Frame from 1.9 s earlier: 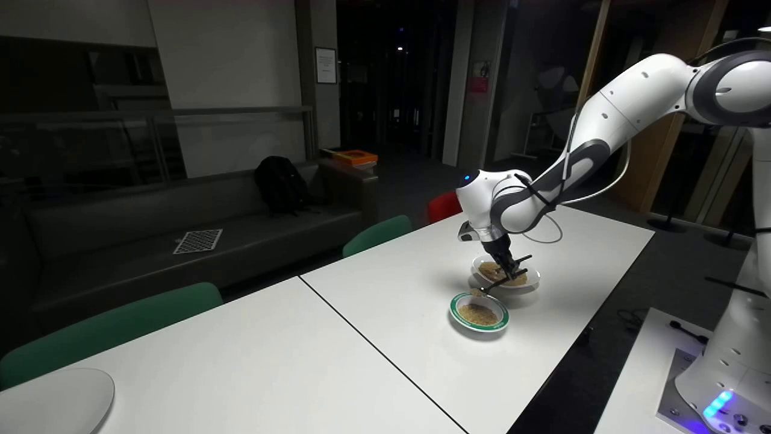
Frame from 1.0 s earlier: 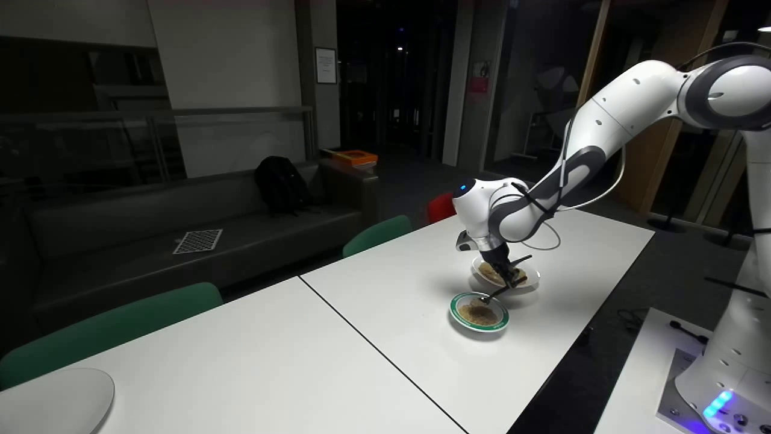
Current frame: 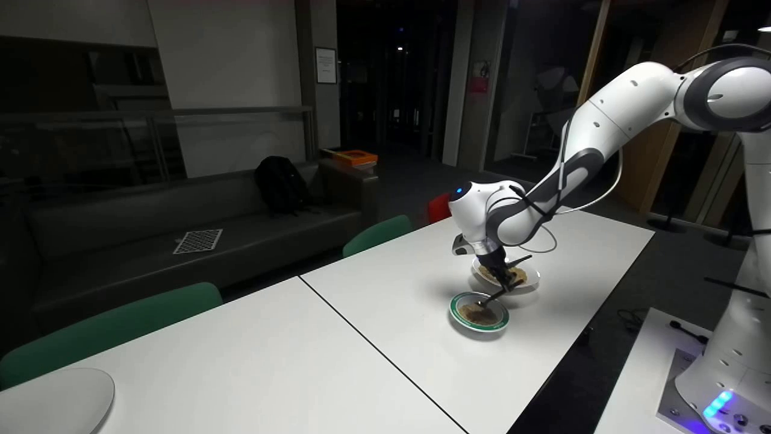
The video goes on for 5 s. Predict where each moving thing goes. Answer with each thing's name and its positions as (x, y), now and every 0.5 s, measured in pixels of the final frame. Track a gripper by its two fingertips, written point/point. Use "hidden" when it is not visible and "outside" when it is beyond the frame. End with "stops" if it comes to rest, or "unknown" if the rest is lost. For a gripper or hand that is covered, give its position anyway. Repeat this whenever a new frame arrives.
gripper: (506, 288)/(509, 290) (505, 286)/(508, 288) (510, 286)/(513, 288) (516, 285)/(518, 287) (522, 285)/(524, 286) (523, 285)/(525, 286) (520, 284)/(522, 286) (519, 283)/(521, 285) (519, 282)/(520, 283) (519, 279)/(520, 281) (521, 275)/(522, 276)

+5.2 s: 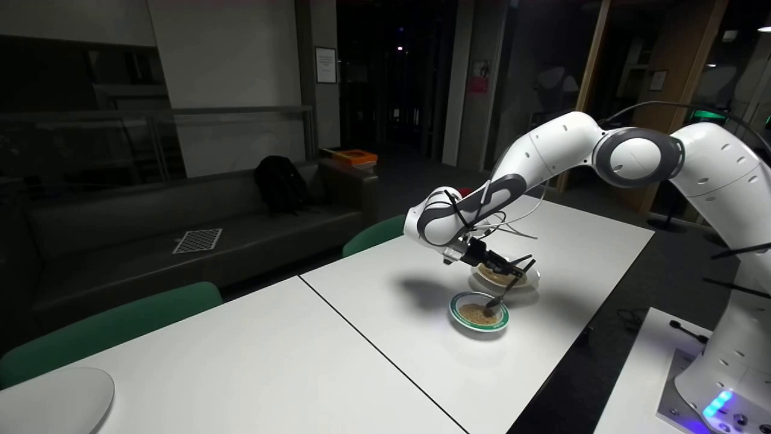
metal spoon with black handle: (510, 287) (508, 282) (505, 275) (503, 268) (506, 254) (516, 246) (524, 243) (534, 246) (534, 251) (532, 263) (526, 274)
gripper: (522, 274)/(523, 276) (519, 276)/(519, 277) (514, 273)/(515, 274) (514, 260)/(515, 261) (518, 249)/(519, 251) (528, 242)/(529, 243) (539, 241)/(540, 242) (548, 246)/(548, 248) (546, 254)/(546, 256) (547, 265)/(546, 267) (540, 279)/(539, 281)

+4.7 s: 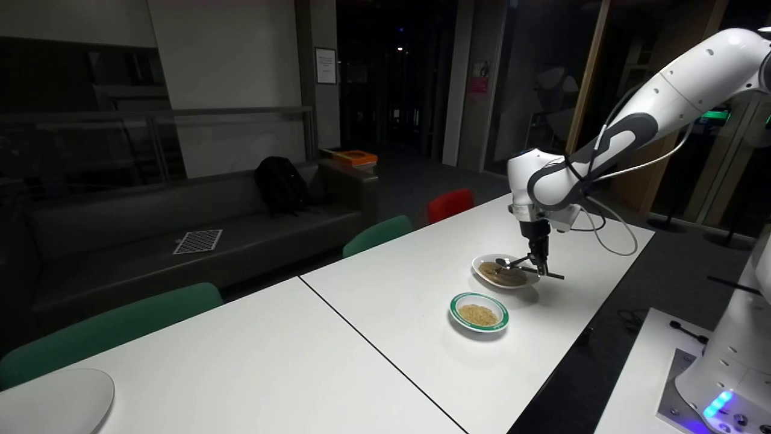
metal spoon with black handle: (530, 270) (523, 278) (516, 285) (511, 288) (506, 291) (501, 292) (498, 294) (497, 297) stops
gripper: (543, 272)/(542, 274) (538, 280)/(537, 282) (527, 290)/(526, 292) (522, 296)/(521, 298) (518, 296)/(517, 298) (514, 297)/(512, 299) (510, 298)/(509, 300) (509, 301)/(507, 303) stops

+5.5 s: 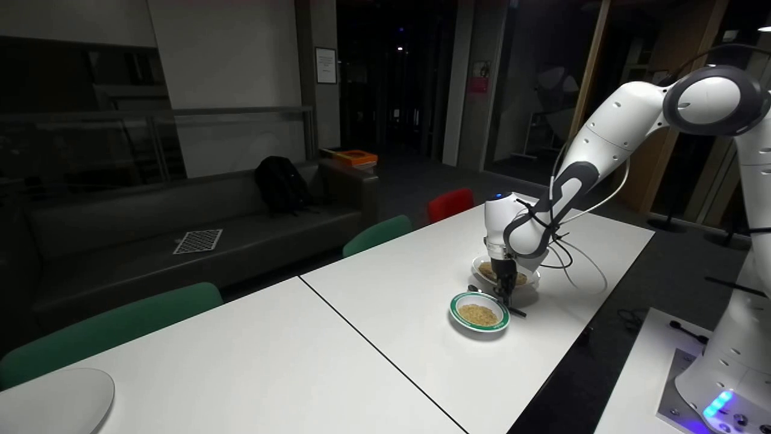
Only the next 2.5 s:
gripper: (507, 304)/(507, 305) (507, 301)/(505, 304) (502, 290)/(500, 293) (494, 264)/(491, 268) (498, 232)/(487, 245) (520, 219)/(506, 238)

